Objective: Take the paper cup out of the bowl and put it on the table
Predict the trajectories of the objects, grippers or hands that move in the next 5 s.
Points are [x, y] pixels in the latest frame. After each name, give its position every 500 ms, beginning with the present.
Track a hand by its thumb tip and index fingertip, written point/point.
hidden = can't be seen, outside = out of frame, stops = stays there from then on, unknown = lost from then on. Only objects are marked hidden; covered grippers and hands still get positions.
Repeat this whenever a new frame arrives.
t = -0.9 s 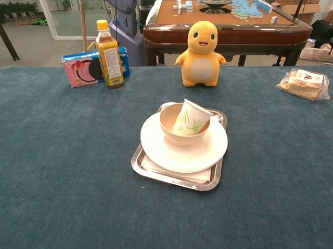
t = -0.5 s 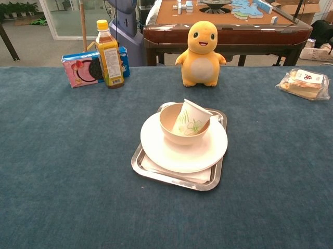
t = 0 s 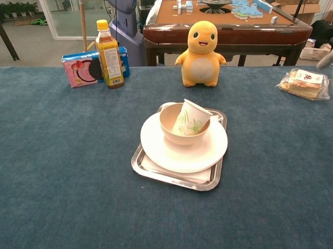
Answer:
white paper cup with green flower print: [191, 121] [191, 121] [191, 121] [191, 121] [191, 121] [191, 121] [194, 109] [199, 97] [212, 77] [250, 69] [269, 107]
five-fingered robot hand: [317, 67]/[332, 44] [265, 98]/[267, 78] [228, 109]/[231, 92] [212, 115]/[216, 98] [201, 122]/[206, 107] [199, 121]/[204, 110] [198, 116]/[206, 110] [195, 107]/[204, 103] [207, 87]/[218, 82] [248, 77]/[259, 72] [267, 112]/[278, 106]

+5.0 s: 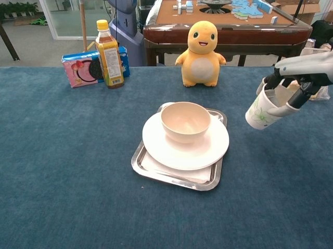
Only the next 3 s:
white paper cup with green flower print: [269, 107] [272, 129] [273, 142] stops
five-fingered robot hand: [267, 112]/[278, 106] [271, 133]/[281, 128] [273, 149]/[272, 133] [281, 123]/[278, 106] [318, 55]/[328, 32] outside outside

